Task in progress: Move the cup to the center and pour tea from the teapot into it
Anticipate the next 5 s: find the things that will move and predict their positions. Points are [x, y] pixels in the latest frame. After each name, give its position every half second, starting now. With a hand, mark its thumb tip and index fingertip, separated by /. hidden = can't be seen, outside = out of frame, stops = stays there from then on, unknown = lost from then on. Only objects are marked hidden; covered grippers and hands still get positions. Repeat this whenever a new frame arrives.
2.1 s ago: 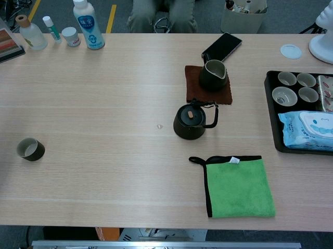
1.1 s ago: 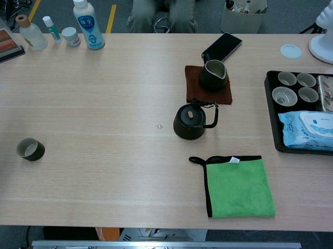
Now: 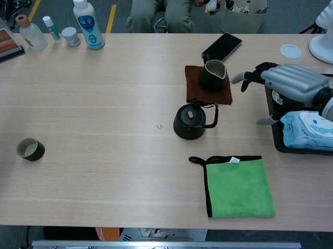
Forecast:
black teapot: [191, 121] [191, 121] [191, 121] [187, 122] [184, 122] [184, 122] [185, 122] [187, 121] [190, 120] stops
right robot hand: [258, 122]/[232, 81] [241, 130]/[215, 92] [233, 134]/[207, 98] [220, 130]/[194, 94] [209, 123]/[183, 85] [201, 121]/[174, 81] [198, 122]/[172, 83] [202, 122]/[178, 85] [212, 110]/[189, 71] [219, 119]/[191, 82] [216, 118]/[189, 81]

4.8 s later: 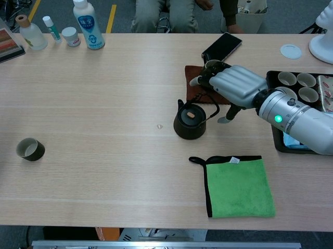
black teapot: [191, 120] [190, 119] [190, 114] [190, 114] [190, 114] [188, 116] [187, 118] [186, 118] [186, 118] [189, 118] [198, 116]
right robot hand: [218, 121]/[190, 85] [212, 113]/[187, 76] [211, 93]/[189, 54] [204, 103]/[184, 64] [211, 107]/[191, 71] [208, 116]/[189, 81] [203, 129]/[176, 92] [194, 136]/[163, 98] [185, 140]/[153, 105] [192, 151]/[157, 119] [213, 150]/[176, 119]

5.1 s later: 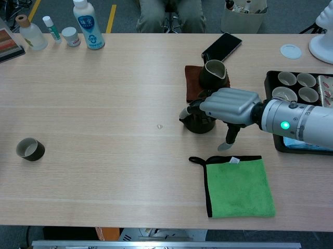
black teapot: [200, 116] [201, 116] [201, 116] [201, 116] [201, 116] [201, 117] [202, 118] [204, 121] [204, 124] [206, 125] [209, 122]
right robot hand: [219, 149]/[181, 118] [210, 152]/[172, 119] [230, 139]/[195, 105] [230, 140]/[203, 115] [231, 145]/[208, 121] [234, 149]/[211, 126] [235, 152]/[215, 133] [229, 149]/[223, 136] [219, 144]/[223, 130] [214, 137]/[222, 121] [216, 129]/[227, 110]

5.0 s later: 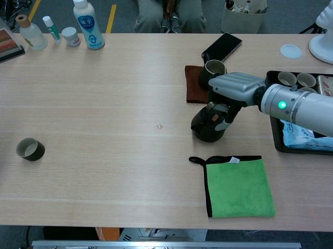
black teapot: [209, 122] [215, 112] [218, 104] [219, 103] [221, 99] [227, 93] [234, 91] [235, 95] [236, 97] stops
left robot hand: outside outside outside outside outside outside [4, 139]/[24, 102] [14, 152]/[34, 118] [15, 159]/[34, 129] [21, 160]/[37, 133] [24, 160]/[39, 137]
right robot hand: [216, 129]/[227, 110] [210, 115]/[234, 93] [208, 106]/[238, 83] [208, 95]/[239, 82] [209, 84]/[239, 80] [215, 77]/[246, 74] [222, 74]/[254, 70] [224, 76]/[256, 73] [225, 79]/[256, 75] stops

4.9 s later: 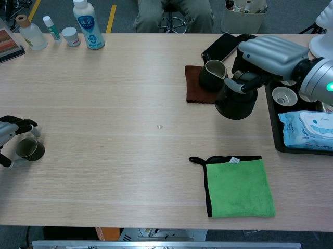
black teapot: [236, 98] [237, 100] [237, 100] [239, 99] [240, 95] [244, 93] [247, 92] [251, 92] [252, 91] [251, 90] [235, 90]
small dark teacup: [31, 149] [30, 149] [40, 144] [59, 135] [89, 127] [114, 127] [130, 126] [138, 127] [143, 124] stops
left robot hand: [24, 160]/[39, 136] [24, 160]/[36, 139] [34, 154]/[47, 134] [52, 145]/[66, 125] [82, 137]/[98, 117] [108, 136]/[123, 118] [125, 134]/[138, 118] [133, 135]/[146, 120] [137, 132]/[151, 115] [133, 125]/[152, 100] [85, 94]/[98, 56]
right robot hand: [225, 80]/[256, 77] [225, 82]/[257, 78] [226, 83]/[257, 79] [227, 82]/[259, 78] [229, 79]/[262, 74] [233, 76]/[266, 71] [236, 75]/[270, 71] [240, 75]/[274, 70] [242, 74]/[276, 70] [241, 73]/[274, 68] [222, 75]/[253, 70]

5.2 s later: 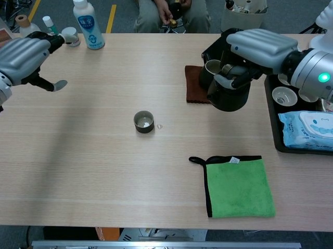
black teapot: [229, 90] [209, 91] [190, 93] [175, 93] [166, 92] [166, 94] [166, 91] [165, 93] [165, 95] [181, 97] [214, 104]
left robot hand: [66, 82]/[76, 39] [24, 81]/[23, 29] [18, 95]/[19, 45] [21, 97]/[22, 45] [22, 98]/[22, 45] [20, 97]/[20, 44] [22, 97]/[22, 43] [23, 98]/[24, 44] [25, 99]/[26, 46] [28, 101]/[31, 49] [32, 104]/[36, 53]
right robot hand: [215, 76]/[245, 71] [192, 79]/[220, 73] [171, 84]/[193, 78] [154, 87]/[173, 80] [143, 90]/[159, 84] [144, 95]/[157, 88] [144, 93]/[157, 86] [142, 94]/[156, 87] [144, 91]/[161, 84] [163, 88]/[184, 82] [201, 94]/[225, 89]

